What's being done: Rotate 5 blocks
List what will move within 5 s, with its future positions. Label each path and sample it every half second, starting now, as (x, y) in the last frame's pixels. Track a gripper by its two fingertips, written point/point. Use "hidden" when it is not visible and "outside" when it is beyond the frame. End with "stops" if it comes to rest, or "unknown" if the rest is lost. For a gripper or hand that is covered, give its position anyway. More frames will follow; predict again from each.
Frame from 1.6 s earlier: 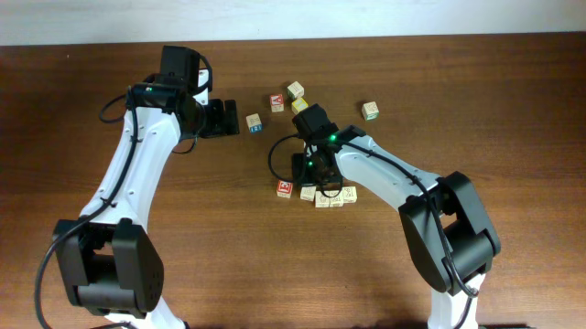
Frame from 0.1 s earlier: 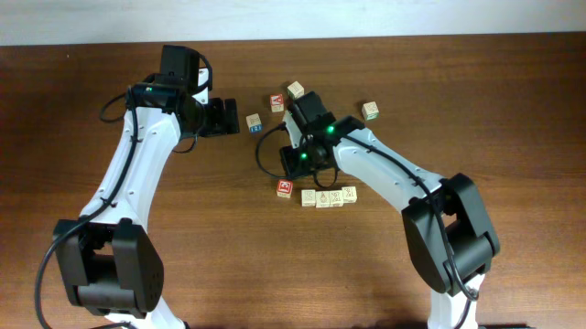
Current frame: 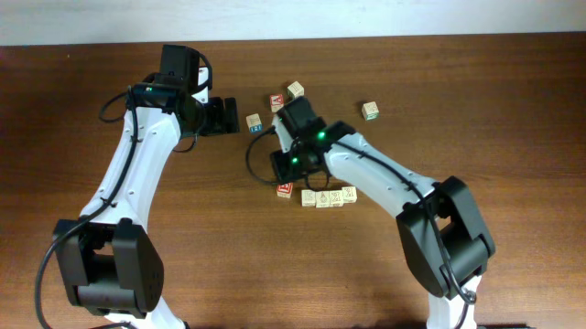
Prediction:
red-faced letter block: (285, 189) (285, 189) (285, 190) (287, 196) (288, 198) (289, 198) (290, 199) (290, 199) (291, 199) stops
robot's left gripper: (192, 127)/(234, 120) (174, 125)/(218, 117) (157, 128)/(200, 114) (157, 130)/(200, 116) (157, 130)/(200, 116) (149, 129)/(192, 115) (137, 132)/(180, 117) stops
robot's right gripper: (279, 172)/(279, 172) (273, 172)/(273, 171) (278, 175)/(278, 175) (278, 185)/(278, 185) (283, 187)/(283, 187) (271, 171)/(272, 171) (269, 196)/(269, 196) (274, 197)/(274, 197) (283, 193)/(283, 193) (281, 196)/(281, 196) (280, 200)/(280, 200)

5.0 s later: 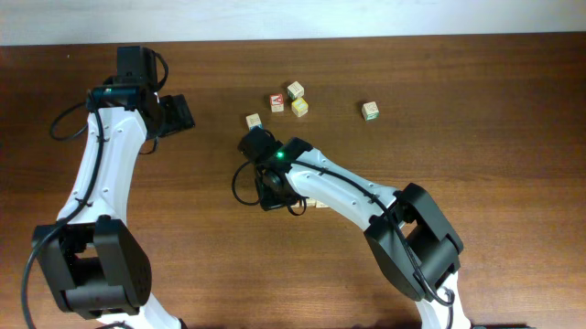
robot's right gripper: (280, 200)/(280, 200) (286, 196)/(286, 196) (283, 187)/(283, 187) (335, 166)/(335, 166) (341, 193)/(341, 193) (332, 204)/(332, 204) (326, 212)/(326, 212) stops

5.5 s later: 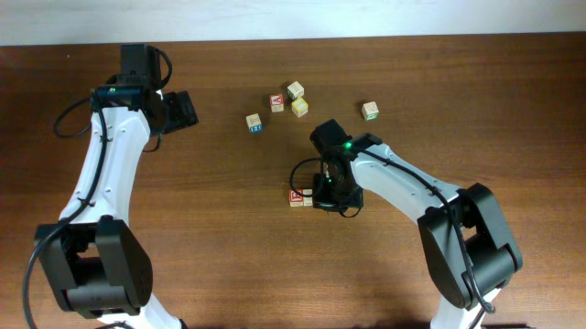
robot's right gripper: (327, 209)/(327, 209) (334, 211)/(334, 211) (338, 207)/(338, 207) (339, 209)/(339, 209) (339, 211)/(339, 211) (340, 208)/(340, 208) (341, 209)/(341, 209) (354, 172)/(354, 172) (350, 170)/(350, 170) (349, 177)/(350, 177) (350, 182)/(350, 182)

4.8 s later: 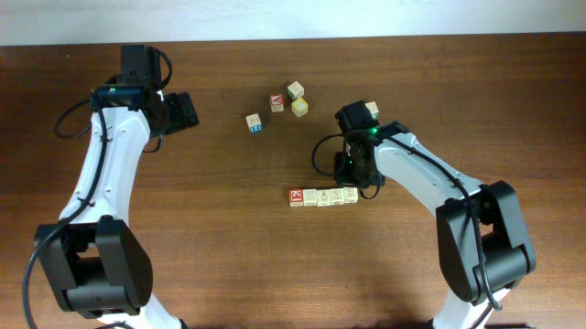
robot's left gripper: (143, 131)/(186, 115) (143, 131)/(186, 115) (143, 131)/(186, 115) (149, 129)/(189, 115) (202, 127)/(229, 117) (243, 141)/(259, 137) (260, 166)/(260, 166) (242, 163)/(242, 163) (256, 186)/(256, 186) (275, 201)/(275, 201) (277, 195)/(277, 195)
robot's right gripper: (349, 181)/(350, 181) (350, 183)/(350, 183) (350, 184)/(350, 184) (365, 153)/(365, 153) (435, 121)/(446, 126) (437, 155)/(450, 159) (403, 175)/(403, 175) (389, 187)/(389, 187) (385, 183)/(385, 183) (375, 182)/(375, 182) (362, 193)/(362, 193)

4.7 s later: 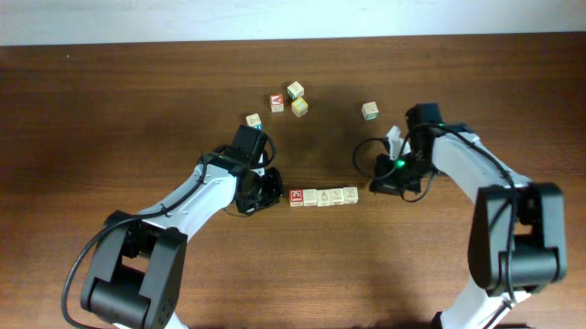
robot's right gripper: (370, 189)/(370, 189) (360, 195)/(360, 195) (355, 197)/(355, 197) (355, 197)/(355, 197) (355, 197)/(355, 197) (356, 197)/(356, 197) (356, 197)/(356, 197) (355, 195)/(355, 195) stops

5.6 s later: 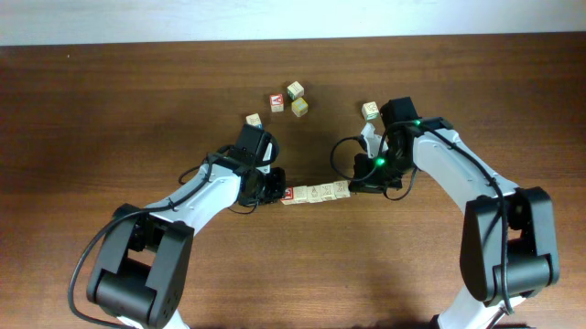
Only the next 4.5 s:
red-faced letter block: (287, 196) (283, 196) (280, 196) (278, 196) (277, 196) (276, 196) (276, 196) (281, 197) (286, 197) (287, 197)
cream wooden block 1: (300, 195) (296, 194) (293, 194) stops
cream wooden block 2: (314, 194) (309, 193) (306, 191) (303, 190) (301, 189) (298, 189) (294, 188) stops
cream wooden block 3: (328, 192) (323, 190) (319, 189) (316, 186) (313, 185) (309, 183) (303, 182) (297, 182) (292, 183) (291, 184)
cream block with blue side: (342, 189) (337, 187) (333, 184) (329, 181) (326, 180) (321, 178) (314, 176) (304, 176) (295, 178) (293, 178)
robot's left gripper: (278, 193)/(278, 193) (275, 194)/(275, 194) (272, 195)/(272, 195) (270, 195)/(270, 195) (268, 195)/(268, 195) (268, 195)/(268, 195) (266, 196)/(266, 196) (271, 195)/(271, 195) (276, 198)/(276, 198) (265, 194)/(265, 194)
robot's right gripper: (350, 189)/(350, 189) (345, 186)/(345, 186) (340, 184)/(340, 184) (334, 179)/(334, 179) (331, 179)/(331, 179) (330, 178)/(330, 178) (319, 174)/(319, 174) (300, 179)/(300, 179) (297, 179)/(297, 179) (296, 179)/(296, 179)

